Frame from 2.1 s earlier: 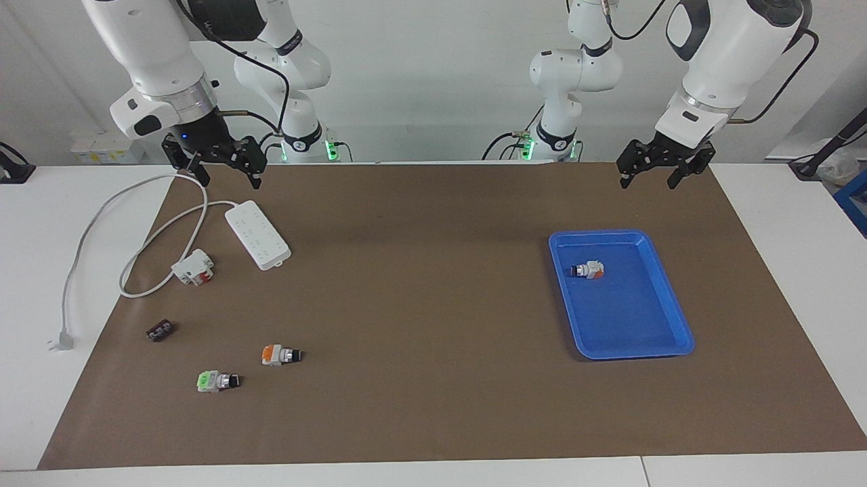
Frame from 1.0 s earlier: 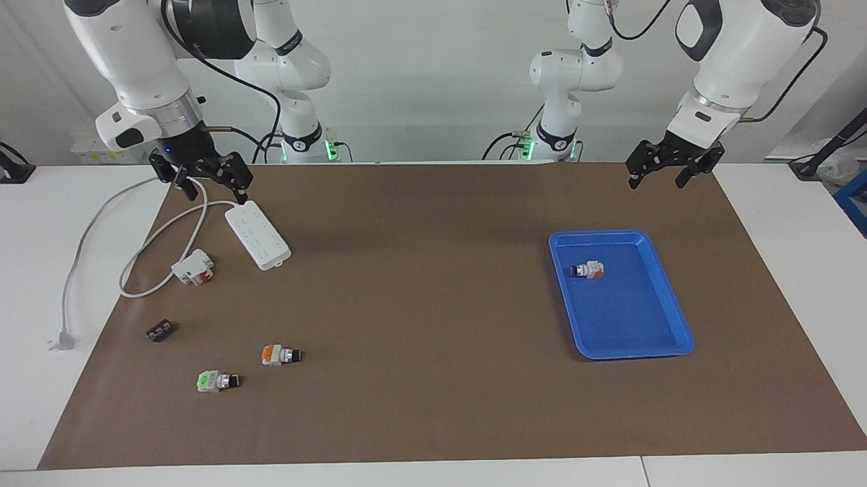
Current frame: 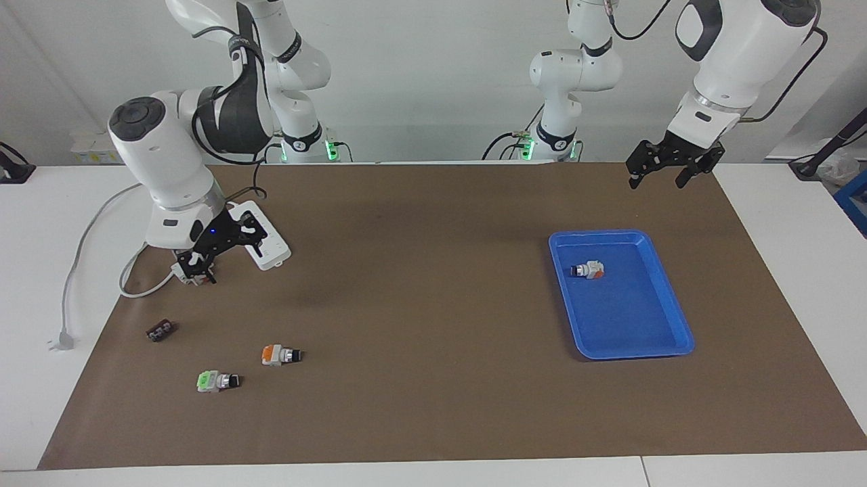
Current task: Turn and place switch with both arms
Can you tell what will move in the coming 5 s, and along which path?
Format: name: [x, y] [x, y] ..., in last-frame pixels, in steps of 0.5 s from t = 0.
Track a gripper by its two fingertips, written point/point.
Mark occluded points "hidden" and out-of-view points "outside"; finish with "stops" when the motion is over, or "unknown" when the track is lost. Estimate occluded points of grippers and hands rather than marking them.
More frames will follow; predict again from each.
robot's right gripper: [215, 279]/[257, 256] [233, 314]/[259, 280] [244, 334]/[255, 298] [255, 355]/[261, 321] [270, 366]/[276, 332] [267, 370]/[273, 335] [273, 371]/[271, 338] [278, 372]/[271, 342] [280, 371]/[273, 341] [279, 368]/[273, 340] [276, 361]/[273, 346]

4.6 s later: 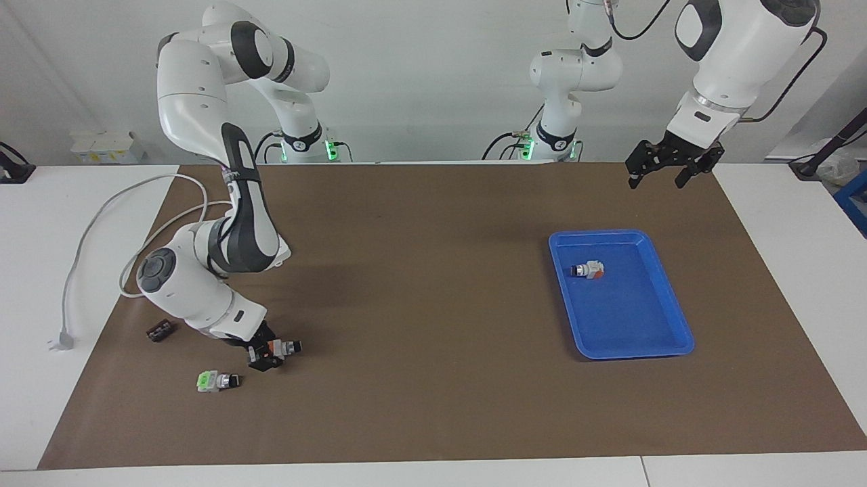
orange and white rotary switch with black knob: [283, 348] [282, 344] [292, 323] [320, 286] [361, 251] [401, 219] [421, 201] [430, 199] stops
robot's left gripper: [634, 185]/[678, 184] [631, 186]/[675, 186] [608, 185]/[645, 189] [570, 186]/[595, 191] [516, 193]/[531, 199] [486, 195]/[494, 199] [452, 189]/[458, 193] [440, 190]/[445, 192] [443, 195]/[445, 196] [446, 200]/[449, 201] [446, 202]/[447, 202]
robot's right gripper: [278, 366]/[273, 341] [276, 361]/[273, 345] [280, 347]/[278, 331] [312, 301]/[308, 284] [361, 268]/[357, 252] [398, 233]/[394, 218] [420, 219]/[417, 204] stops

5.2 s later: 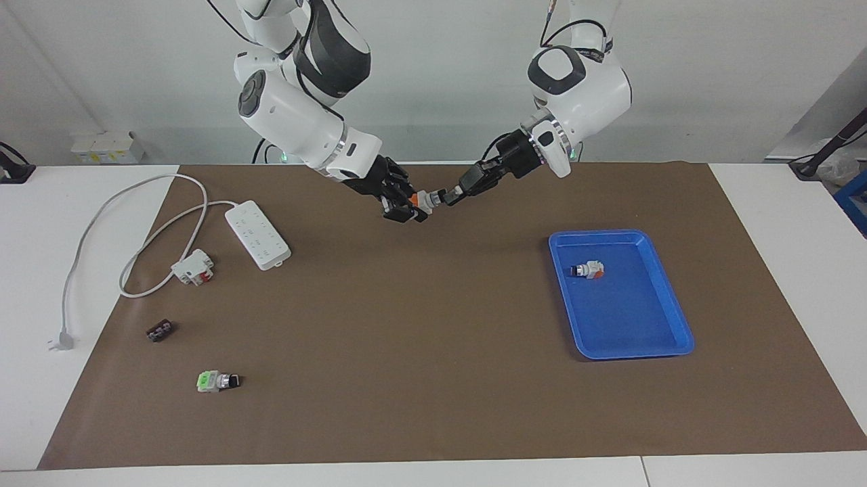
orange and white rotary switch with black knob: [428, 200] [427, 201] [426, 202] [425, 204] [424, 205] [425, 207] [428, 209] [438, 220] [476, 243] [545, 253] [605, 254]
robot's left gripper: [445, 202]/[446, 203] [445, 204]/[445, 203] [444, 205]/[444, 203] [443, 206]/[442, 203] [442, 206]/[441, 203] [443, 207]/[442, 204] [446, 208]/[444, 205] [455, 215]/[453, 213] [494, 237]/[494, 235] [560, 249]/[561, 248] [620, 249]/[622, 248]
robot's right gripper: [424, 219]/[421, 204] [422, 219]/[420, 205] [421, 220]/[419, 205] [419, 222]/[418, 207] [418, 224]/[417, 209] [420, 225]/[418, 207] [422, 227]/[417, 196] [422, 227]/[418, 196] [412, 231]/[409, 200] [377, 246]/[383, 212] [333, 258]/[354, 222]

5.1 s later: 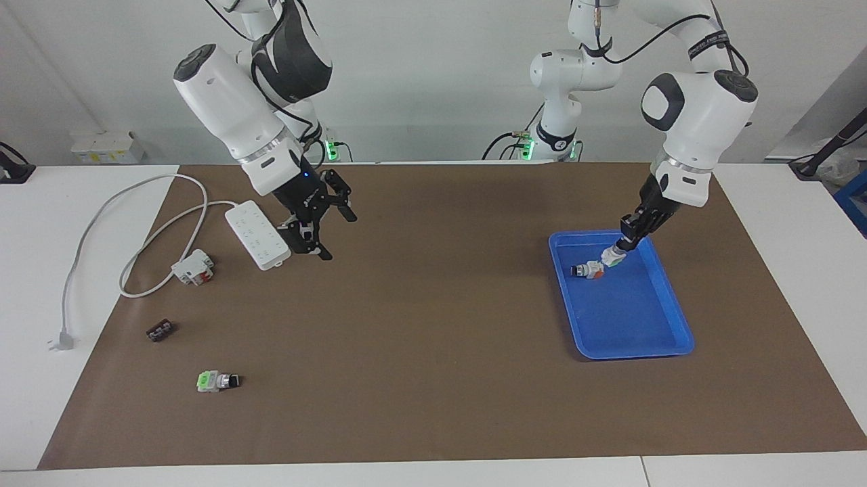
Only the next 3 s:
orange and white rotary switch with black knob: [615, 254] [637, 272] [649, 291] stops
robot's left gripper: [627, 249]/[630, 248] [650, 248]/[658, 247] [639, 238]/[674, 235] [635, 197]/[677, 196] [632, 163]/[679, 163] stops
robot's right gripper: [329, 258]/[352, 223] [265, 257]/[311, 228] [179, 252]/[233, 237] [176, 201]/[227, 206] [193, 185]/[241, 192] stops

